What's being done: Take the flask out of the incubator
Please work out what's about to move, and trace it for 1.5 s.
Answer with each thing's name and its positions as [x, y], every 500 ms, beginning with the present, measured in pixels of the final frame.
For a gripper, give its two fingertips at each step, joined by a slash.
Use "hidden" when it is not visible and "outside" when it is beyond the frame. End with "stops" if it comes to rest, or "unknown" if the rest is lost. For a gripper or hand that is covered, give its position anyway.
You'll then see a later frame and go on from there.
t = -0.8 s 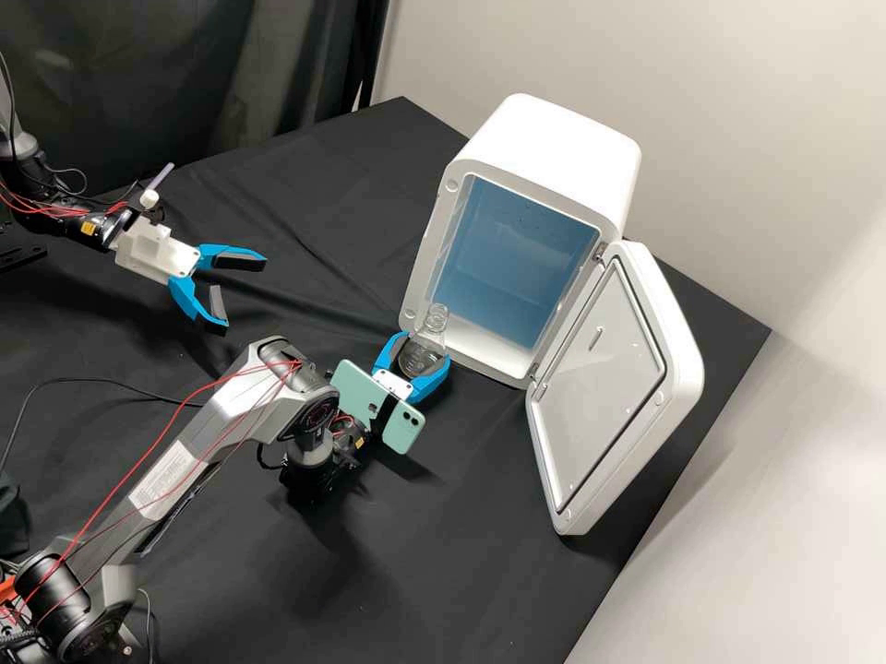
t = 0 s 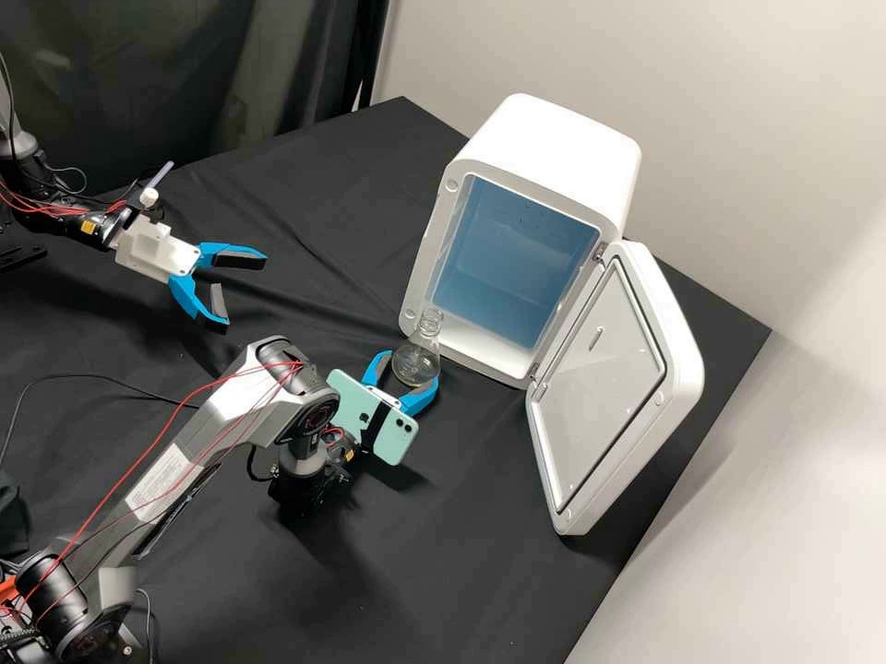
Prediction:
left gripper: [266, 259]/[227, 325] [265, 257]/[226, 324] [266, 249]/[228, 315] [267, 238]/[231, 303]
right gripper: [390, 351]/[438, 379] [377, 353]/[439, 389] [366, 355]/[442, 397] [364, 357]/[443, 401]

